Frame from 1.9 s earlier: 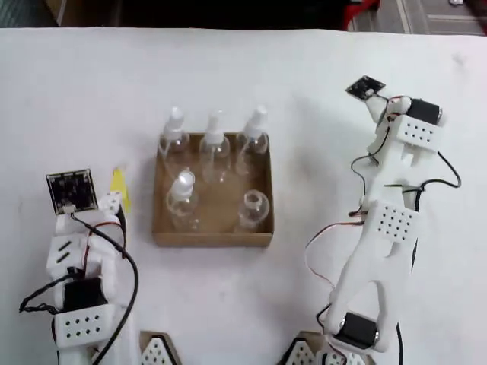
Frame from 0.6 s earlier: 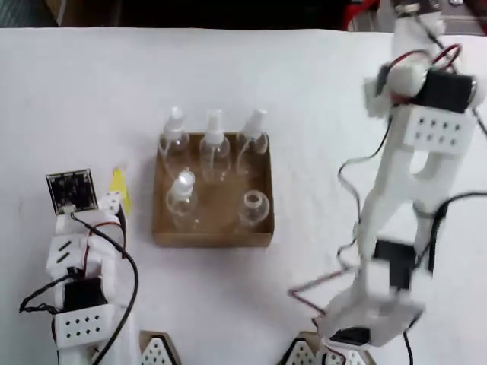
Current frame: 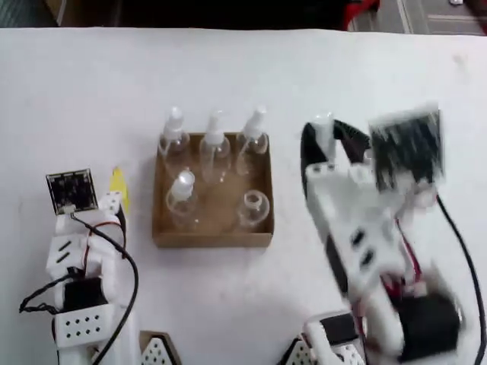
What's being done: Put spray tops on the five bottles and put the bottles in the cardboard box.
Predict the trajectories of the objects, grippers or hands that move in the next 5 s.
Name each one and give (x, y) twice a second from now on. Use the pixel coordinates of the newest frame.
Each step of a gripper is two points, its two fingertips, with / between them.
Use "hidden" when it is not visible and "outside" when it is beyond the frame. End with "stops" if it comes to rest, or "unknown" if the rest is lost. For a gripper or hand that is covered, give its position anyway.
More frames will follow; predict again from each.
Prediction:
white spray top: (324, 137) (280, 144) (257, 137) (267, 131) (259, 148) (276, 153) (277, 148) (273, 147) (270, 149) (267, 151) (264, 155)
right gripper: (309, 122)/(333, 119) (264, 133)/(293, 125) (243, 125)/(267, 118) (255, 121)/(279, 116) (246, 136)/(267, 132) (262, 144)/(288, 137) (264, 139)/(290, 131) (260, 137)/(283, 129) (257, 138)/(279, 130) (255, 140)/(276, 133) (252, 144)/(273, 138)

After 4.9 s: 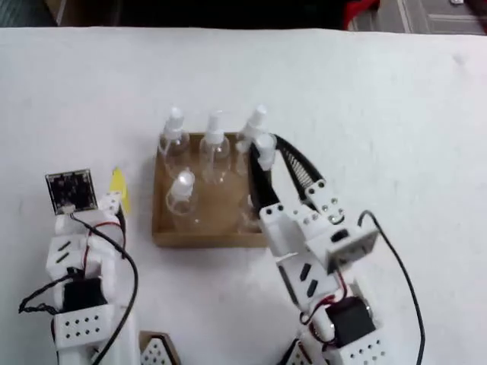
white spray top: (265, 152) (261, 165) (257, 178) (258, 180) (262, 181) (264, 191) (264, 193) (265, 194) (263, 192) stops
right gripper: (253, 141)/(274, 135) (249, 155)/(268, 149) (245, 169)/(263, 164) (245, 171)/(263, 165) (248, 173)/(270, 163) (248, 174)/(273, 162) (249, 176)/(284, 160) (250, 177)/(293, 159) (248, 178)/(296, 158) (246, 179)/(299, 157) (261, 187)/(321, 161)

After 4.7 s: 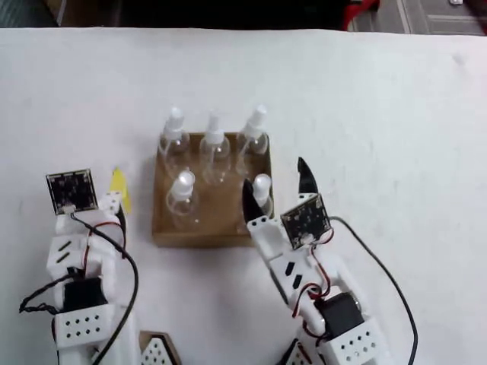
left gripper: (82, 179)/(116, 167) (81, 180)/(115, 167) (79, 180)/(113, 167) (35, 213)/(50, 194) (5, 235)/(5, 212) (29, 212)/(32, 199) (53, 189)/(58, 185) (82, 189)/(88, 190) (107, 222)/(113, 222) (111, 244)/(116, 245) (109, 248)/(114, 249)
right gripper: (246, 179)/(300, 157) (271, 193)/(336, 165) (296, 207)/(371, 173) outside outside outside outside (364, 227)/(373, 227) (354, 206)/(361, 208) (333, 238)/(340, 240) (330, 251)/(336, 253)

